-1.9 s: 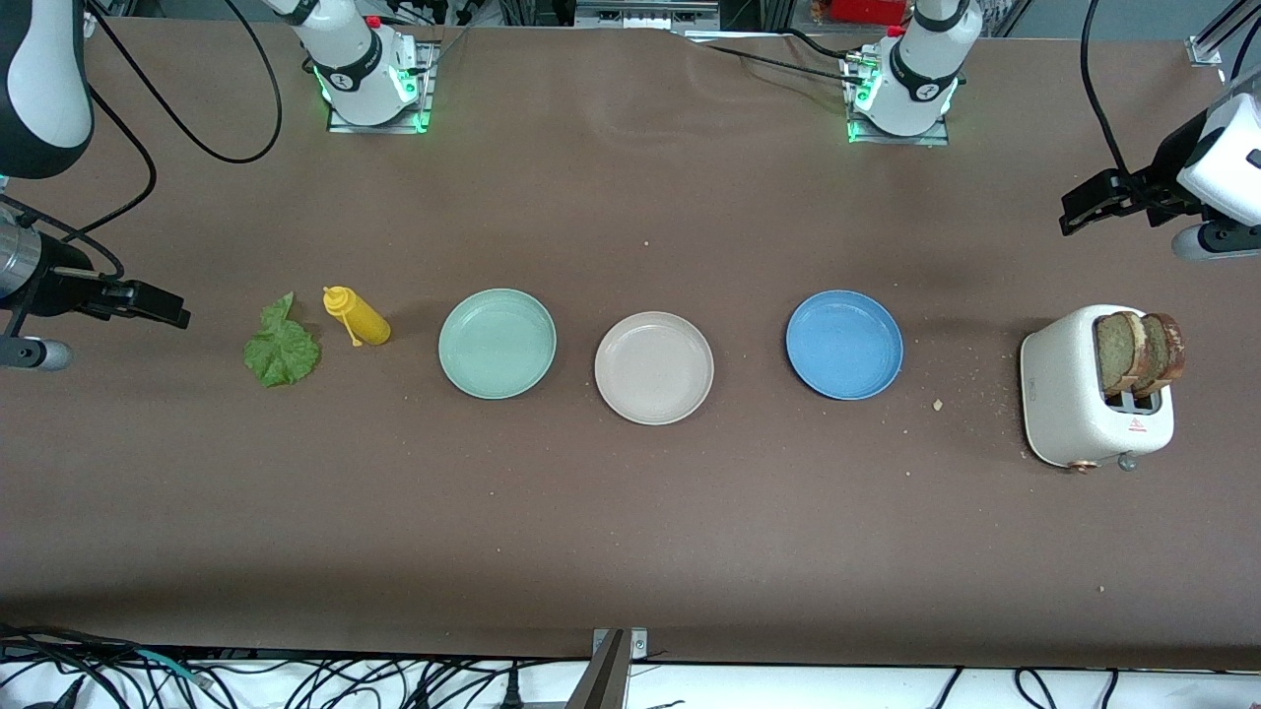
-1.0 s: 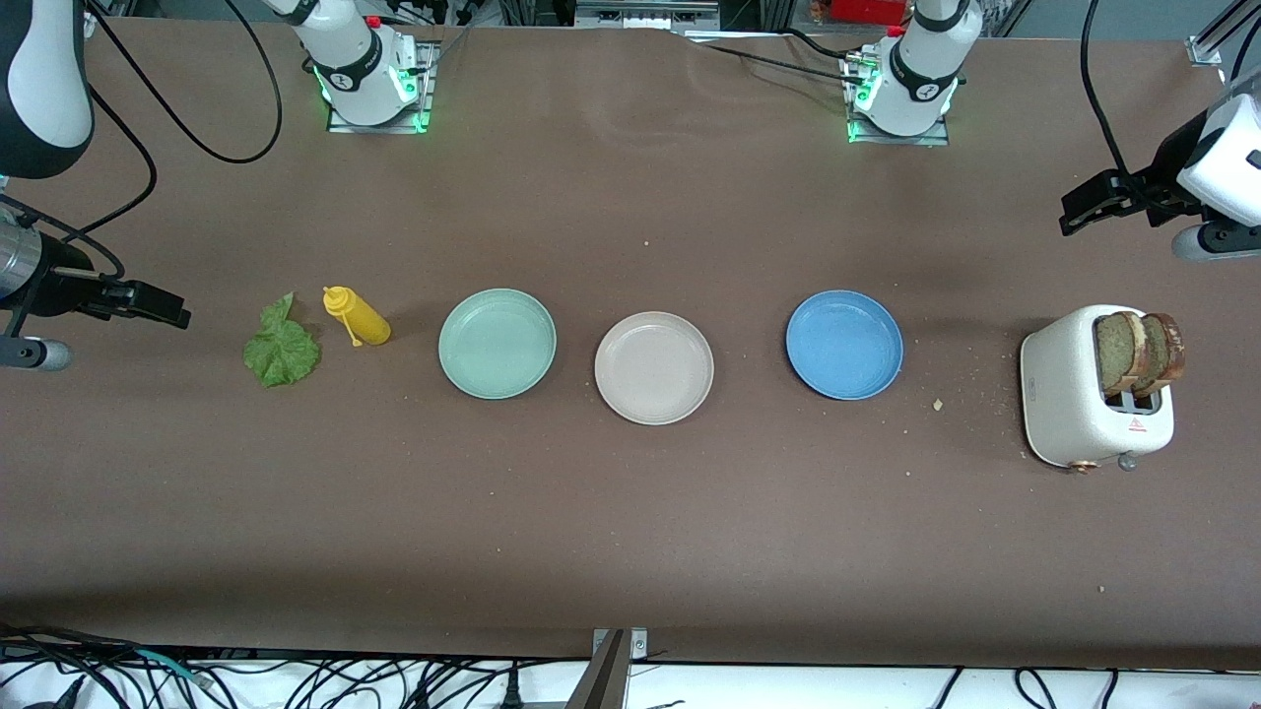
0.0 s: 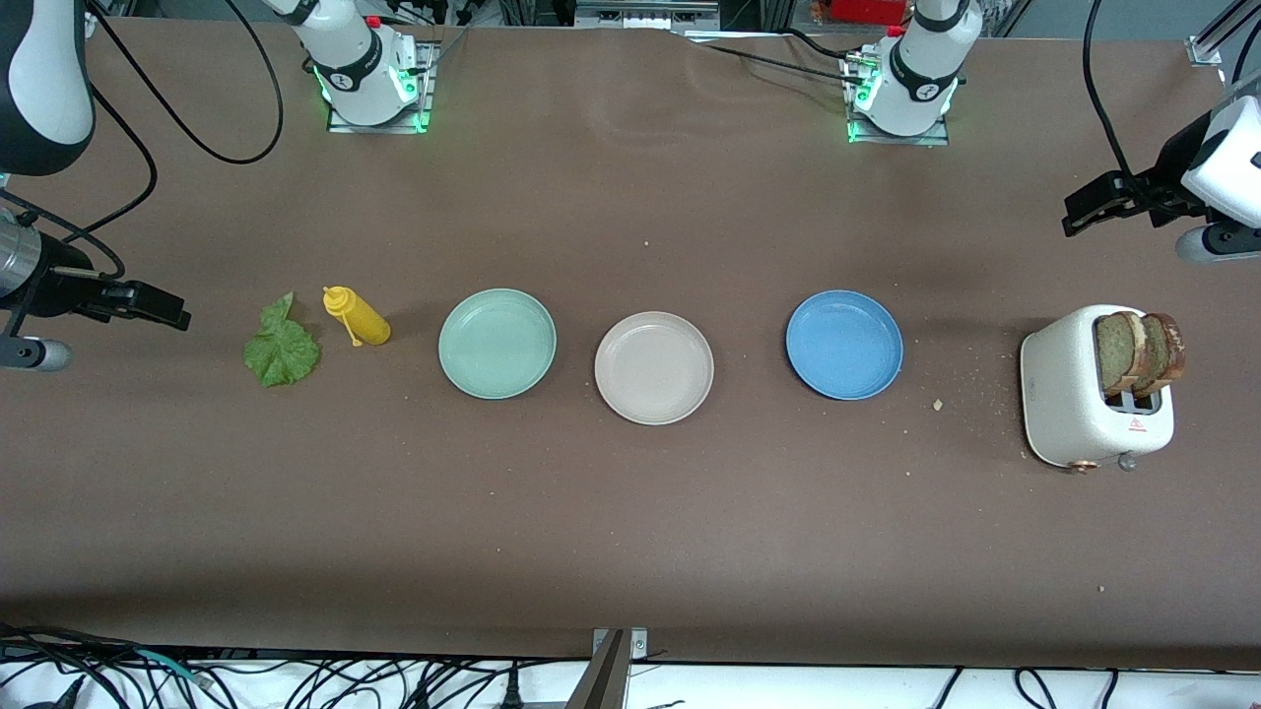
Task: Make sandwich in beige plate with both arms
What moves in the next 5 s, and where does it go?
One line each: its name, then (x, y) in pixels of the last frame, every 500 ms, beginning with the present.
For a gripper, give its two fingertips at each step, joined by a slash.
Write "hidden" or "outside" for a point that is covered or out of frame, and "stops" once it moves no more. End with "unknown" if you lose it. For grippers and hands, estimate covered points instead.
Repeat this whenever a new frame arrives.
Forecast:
robot's left gripper: (1068, 227)/(1148, 218) (1068, 227)/(1148, 218) (1068, 227)/(1148, 218) (1068, 227)/(1148, 219) (1062, 235)/(1142, 226) (1056, 322)/(1128, 313) (1088, 344)/(1155, 341) (1098, 341)/(1164, 346) (1098, 341)/(1162, 347) (1094, 349)/(1148, 354) (1120, 348)/(1135, 349)

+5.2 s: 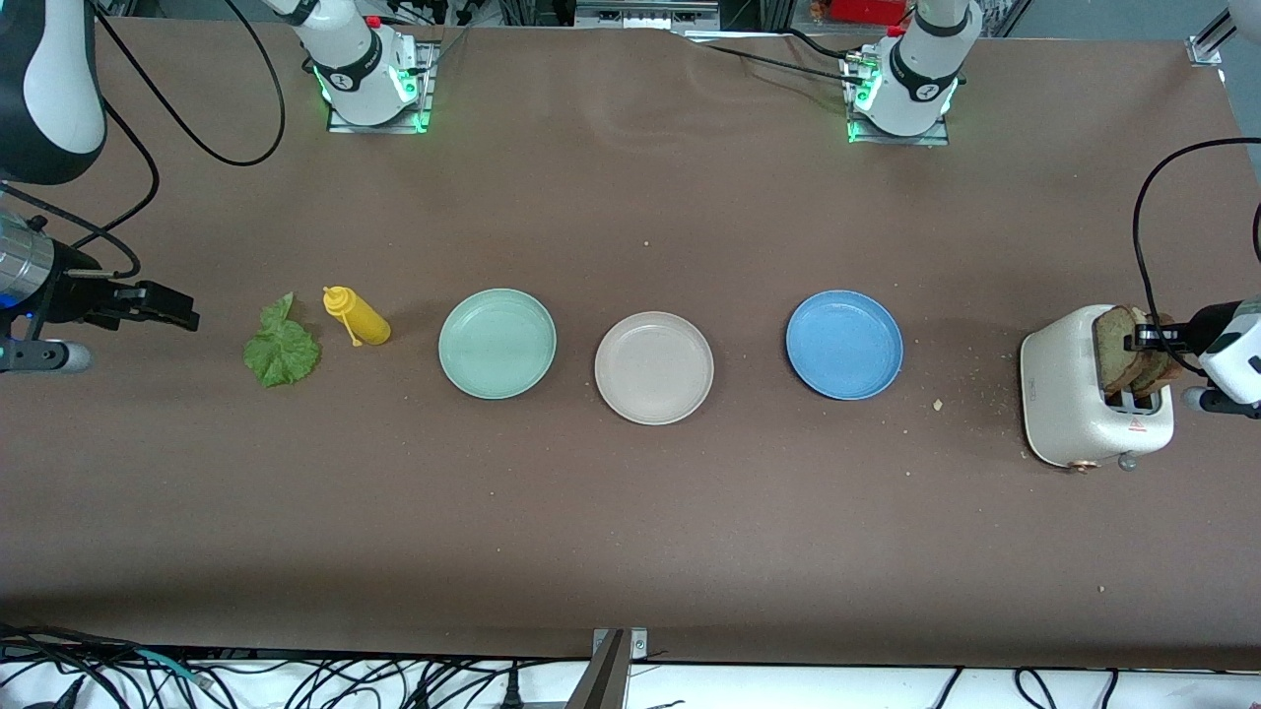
bread slice: (1121, 347) (1125, 311) (978, 315) (821, 322) (735, 338) (666, 356) (646, 364) (649, 367) stops
yellow mustard bottle: (357, 315) (357, 315) (357, 315) (357, 315) (357, 315) (357, 315) (357, 315) (357, 315) (358, 316) (354, 325) (366, 348)
robot's left gripper: (1128, 341)/(1136, 342) (1149, 301)/(1155, 302) (983, 292)/(987, 295) (836, 312)/(840, 315) (729, 351)/(732, 353) (670, 363)/(673, 363) (657, 361)/(660, 361) (653, 365)/(671, 369) (668, 378)/(705, 379) (746, 399)/(796, 405) (846, 419)/(904, 424)
robot's right gripper: (121, 323)/(193, 323) (187, 336)/(245, 312) (203, 335)/(244, 293) (232, 339)/(257, 290) (281, 341)/(295, 291) (310, 346)/(322, 297) (332, 352)/(344, 304) (351, 343)/(364, 296) (369, 352)/(385, 306) (376, 347)/(384, 323) (386, 367)/(393, 348)

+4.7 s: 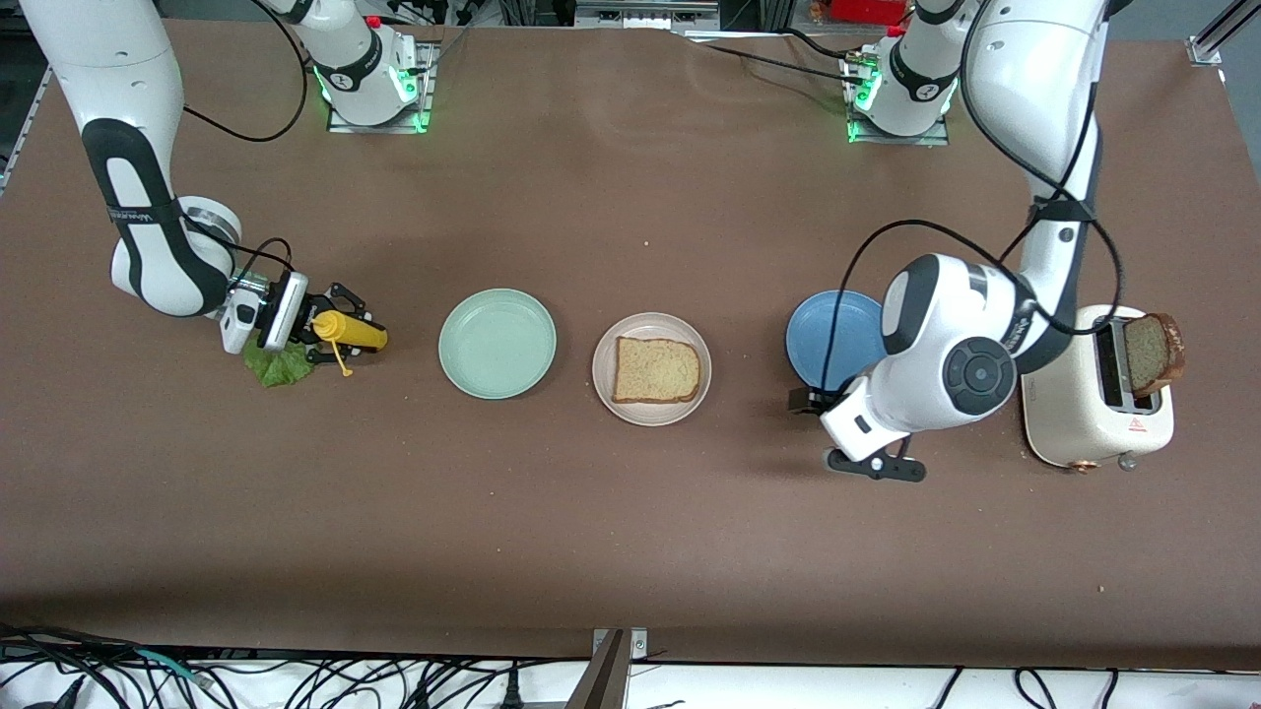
yellow mustard bottle: (349, 331) (380, 360) (413, 371) (459, 367) (510, 354) (542, 352) (558, 358) (550, 365) (493, 384) (424, 407) (378, 385)
robot's left gripper: (796, 406)/(852, 415) (894, 430)/(951, 433) (955, 424)/(1015, 429) (1009, 415)/(1073, 423) (1039, 397)/(1107, 410) (1044, 391)/(1116, 399) (1053, 371)/(1126, 375) (1056, 364)/(1130, 368) (1055, 360)/(1129, 364) stops
robot's right gripper: (376, 348)/(383, 328) (397, 382)/(404, 364) (395, 395)/(401, 376) (439, 383)/(446, 365) (476, 360)/(482, 344) (511, 371)/(514, 356) (524, 370)/(524, 356) (519, 379)/(520, 365) (472, 393)/(478, 377) (395, 400)/(406, 381) (368, 390)/(376, 371)

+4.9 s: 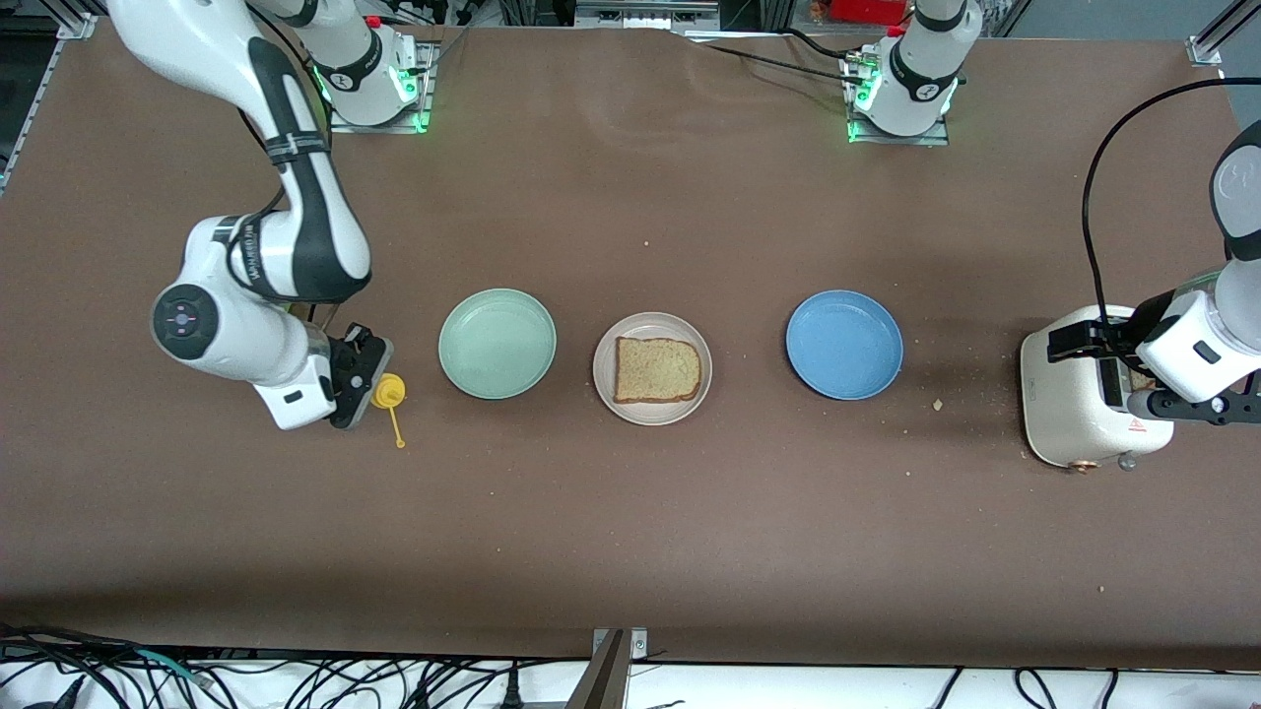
yellow mustard bottle: (380, 388) (363, 366) (350, 344) (352, 335) stops
robot's left gripper: (1052, 353)/(1125, 357) (1049, 350)/(1123, 354) (1048, 349)/(1121, 354) (1048, 349)/(1120, 353) (1068, 345)/(1139, 350) (1100, 343)/(1171, 348) (1143, 352)/(1214, 359) (1150, 375)/(1220, 381) (1142, 364)/(1212, 370) (1146, 358)/(1217, 365) (1136, 348)/(1205, 355)
robot's right gripper: (367, 391)/(376, 372) (365, 382)/(370, 362) (373, 356)/(377, 338) (376, 349)/(380, 331) (382, 354)/(387, 333) (361, 367)/(374, 319) (318, 361)/(332, 314) (278, 371)/(306, 326) (233, 353)/(279, 322) (237, 344)/(287, 327) (252, 348)/(302, 332)

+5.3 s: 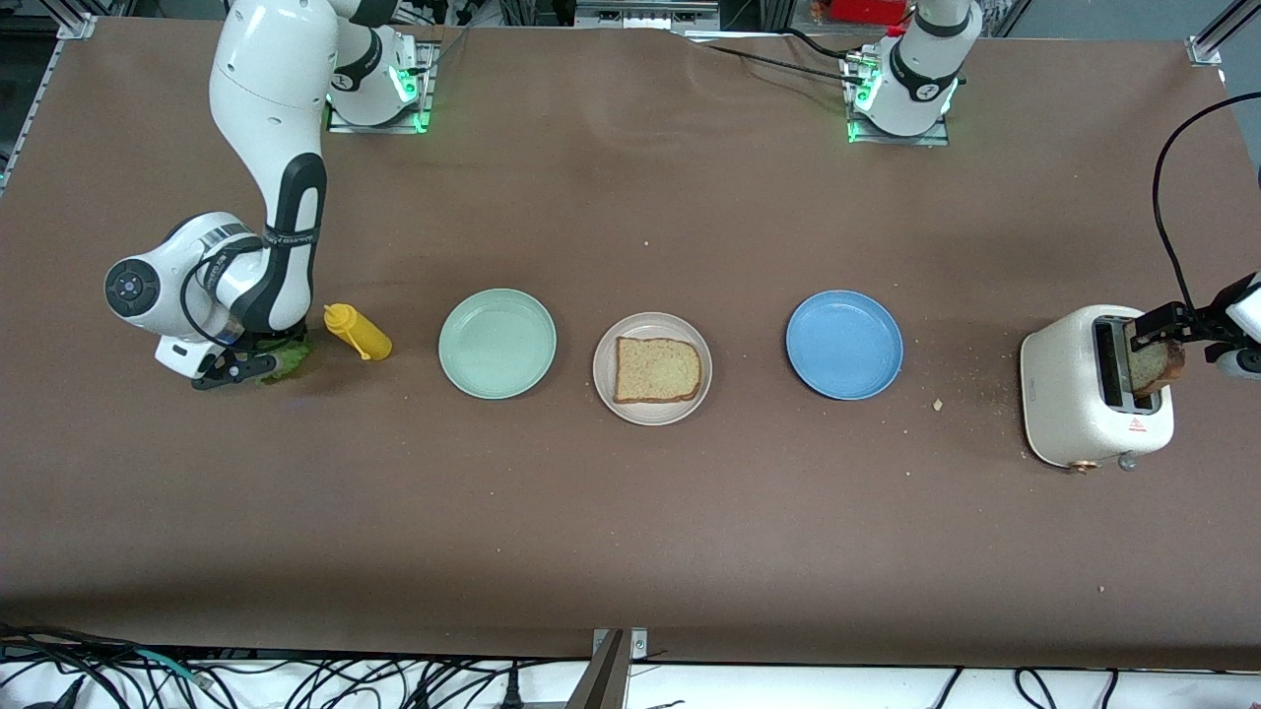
green lettuce leaf: (280, 347) (274, 345) (235, 340) (194, 336) (164, 329) (195, 320) (282, 321) (382, 337) (468, 353) (539, 366) (595, 376)
robot's right gripper: (254, 347)/(298, 335) (268, 347)/(282, 343) (256, 352)/(264, 350) (198, 341)/(208, 339) (157, 335)/(167, 332) (189, 312)/(200, 311) (271, 320)/(281, 322) (357, 337)/(367, 340) (468, 350)/(476, 355) (526, 361)/(533, 366) (601, 368)/(606, 375)

